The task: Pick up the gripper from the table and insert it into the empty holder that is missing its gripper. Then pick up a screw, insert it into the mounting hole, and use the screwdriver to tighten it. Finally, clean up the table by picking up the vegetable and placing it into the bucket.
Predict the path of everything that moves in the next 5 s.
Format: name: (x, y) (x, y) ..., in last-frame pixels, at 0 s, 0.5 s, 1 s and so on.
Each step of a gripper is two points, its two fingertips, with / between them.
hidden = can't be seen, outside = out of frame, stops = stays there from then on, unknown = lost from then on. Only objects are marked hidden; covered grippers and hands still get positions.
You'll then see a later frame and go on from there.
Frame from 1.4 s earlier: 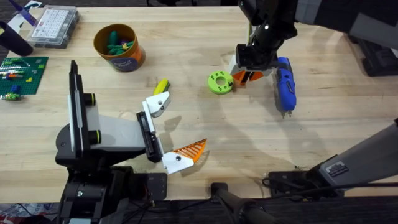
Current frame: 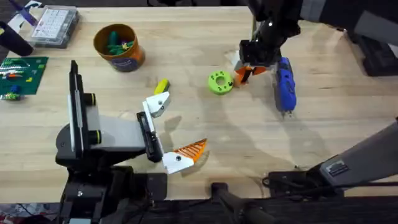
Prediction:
orange gripper finger: (243, 77) (243, 77) (243, 77) (244, 76) (251, 67) (260, 59) hidden hidden hidden (236, 17) (209, 43)
robot's right gripper: (241, 73)/(251, 73) (240, 72)/(251, 72) (241, 73)/(251, 73) (246, 73)/(246, 73) (252, 66)/(252, 66) (267, 57)/(267, 57) (268, 49)/(268, 49) (275, 4)/(275, 4) outside (226, 23)/(226, 23) (215, 46)/(215, 46)

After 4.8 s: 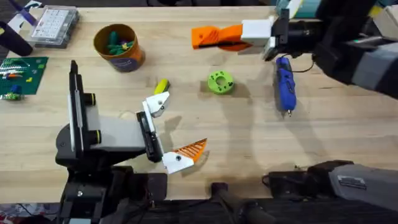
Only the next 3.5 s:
orange gripper finger: (212, 37) (206, 53) (199, 69) (196, 85) (194, 95) (192, 98) (193, 104) (190, 107)
robot's right gripper: (220, 40)/(220, 40) (208, 46)/(208, 46) (202, 64)/(202, 64) (206, 88)/(206, 88) (204, 92)/(204, 92) (202, 94)/(202, 94) (204, 103)/(204, 103) (201, 107)/(201, 107)

